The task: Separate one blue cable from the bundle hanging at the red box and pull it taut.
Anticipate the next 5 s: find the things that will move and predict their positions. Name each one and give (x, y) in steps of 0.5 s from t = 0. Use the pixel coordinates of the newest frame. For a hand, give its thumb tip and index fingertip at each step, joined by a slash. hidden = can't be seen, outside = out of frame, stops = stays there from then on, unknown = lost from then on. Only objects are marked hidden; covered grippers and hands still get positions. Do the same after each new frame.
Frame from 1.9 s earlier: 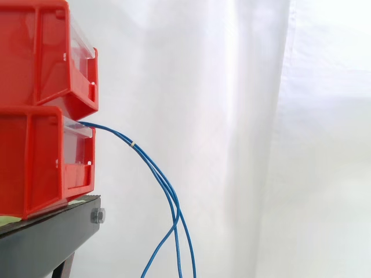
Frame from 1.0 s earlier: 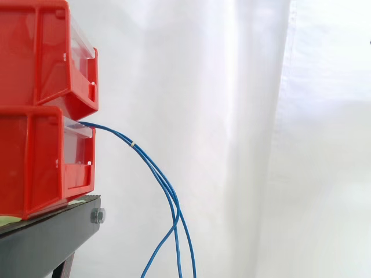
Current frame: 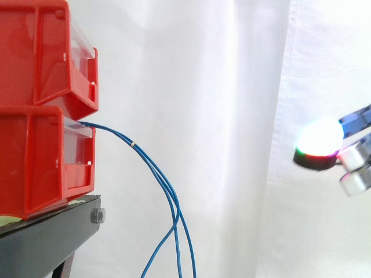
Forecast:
blue cable: (165, 177) (165, 177) (165, 177) (165, 177) (165, 177) (165, 177) (165, 177) (168, 175) (178, 170) (187, 164) (197, 157)
blue cable: (159, 181) (159, 181) (159, 181) (159, 181) (159, 181) (159, 181) (160, 181) (164, 179) (174, 172) (184, 165) (194, 158)
blue cable: (164, 182) (164, 182) (164, 182) (164, 182) (164, 182) (164, 182) (164, 182) (167, 180) (174, 171) (181, 163) (189, 155)
five-fingered robot hand: (370, 61)/(319, 138) (338, 99)/(274, 168) (297, 133)/(226, 195) (260, 153)/(192, 211) (245, 157)/(177, 210) (235, 156)/(171, 207) (217, 170)/(154, 221) (211, 144)/(141, 196) (212, 136)/(138, 186) (213, 128)/(136, 175) (213, 118)/(137, 165)

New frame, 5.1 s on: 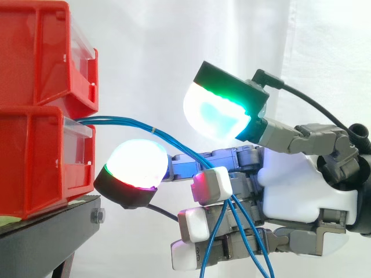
blue cable: (199, 156) (203, 147) (201, 155) (192, 161) (192, 162) (195, 159) (199, 157) (201, 155) (203, 153) stops
blue cable: (196, 156) (201, 147) (198, 155) (189, 161) (188, 161) (191, 159) (196, 158) (199, 156) (201, 154) stops
blue cable: (190, 153) (194, 144) (194, 152) (188, 160) (188, 160) (191, 158) (195, 156) (197, 154) (199, 152) stops
five-fingered robot hand: (212, 116)/(138, 164) (205, 108)/(155, 147) (199, 112)/(162, 160) (193, 136)/(162, 173) (197, 130)/(163, 172) (197, 129)/(165, 167) (196, 131)/(167, 165) (198, 127)/(168, 162) (204, 120)/(169, 158) (202, 121)/(170, 156) (203, 125)/(173, 157)

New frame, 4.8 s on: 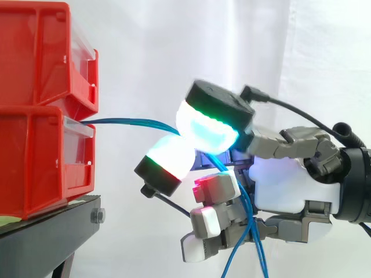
five-fingered robot hand: (204, 131)/(173, 156) (201, 114)/(174, 158) (199, 117)/(176, 159) (197, 120)/(178, 159) (197, 124)/(178, 159) (199, 123)/(177, 159) (211, 145)/(176, 157) (207, 136)/(175, 156) (199, 121)/(175, 156) (202, 122)/(176, 156) (205, 123)/(176, 156)

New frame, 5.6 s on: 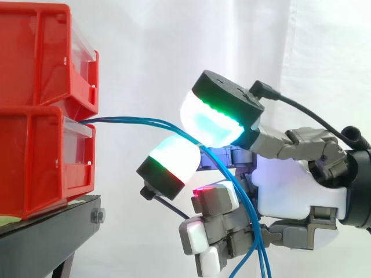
blue cable: (209, 151) (207, 153) (203, 158) (201, 159) (200, 155) (200, 154) (200, 156) (201, 155) (200, 157) (198, 159) (196, 160)
blue cable: (206, 151) (204, 153) (201, 159) (199, 159) (199, 156) (198, 155) (198, 156) (199, 157) (198, 158) (188, 162) (167, 172)
blue cable: (205, 150) (203, 153) (199, 159) (197, 162) (192, 166) (190, 168) (192, 167) (195, 164) (195, 166) (184, 172) (159, 181)
five-fingered robot hand: (209, 123)/(177, 156) (203, 127)/(177, 160) (208, 138)/(181, 170) (210, 140)/(181, 171) (214, 131)/(177, 165) (215, 128)/(175, 162) (212, 134)/(175, 164) (205, 125)/(175, 165) (203, 130)/(175, 166) (205, 138)/(175, 167) (212, 144)/(175, 166)

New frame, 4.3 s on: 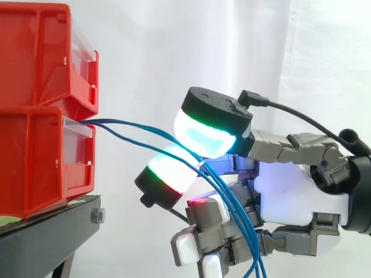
blue cable: (199, 159) (197, 160) (195, 161) (183, 165) (169, 171) (167, 171) (176, 165) (185, 156) (182, 156) (173, 160) (164, 164)
blue cable: (197, 159) (175, 168) (154, 177) (151, 179) (147, 181) (149, 180) (158, 174) (160, 171) (153, 174) (145, 178) (137, 181)
blue cable: (194, 169) (169, 178) (144, 186) (131, 190) (132, 190) (132, 190) (132, 190) (132, 191) (129, 191) (124, 192) (119, 192)
five-fingered robot hand: (202, 136)/(174, 167) (209, 142)/(175, 167) (216, 147)/(176, 166) (215, 139)/(173, 173) (212, 133)/(164, 176) (211, 124)/(158, 171) (213, 108)/(158, 158) (220, 97)/(161, 148) (222, 104)/(162, 155) (221, 117)/(161, 169) (219, 131)/(159, 183)

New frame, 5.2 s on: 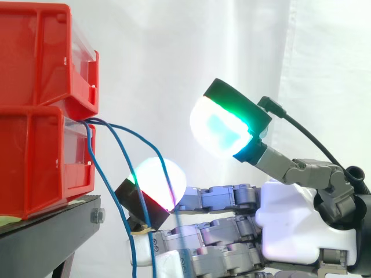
blue cable: (165, 168) (166, 169) (168, 171) (171, 170) (182, 166) (184, 168) (192, 169) (193, 170) (188, 172) (182, 181) (186, 184)
five-fingered robot hand: (218, 129)/(159, 182) (218, 125)/(159, 180) (218, 125)/(159, 180) (218, 123)/(160, 176) (220, 115)/(163, 166) (220, 117)/(162, 168) (219, 118)/(163, 170) (219, 121)/(162, 174) (218, 124)/(161, 179) (206, 167)/(164, 202) (216, 180)/(178, 221)

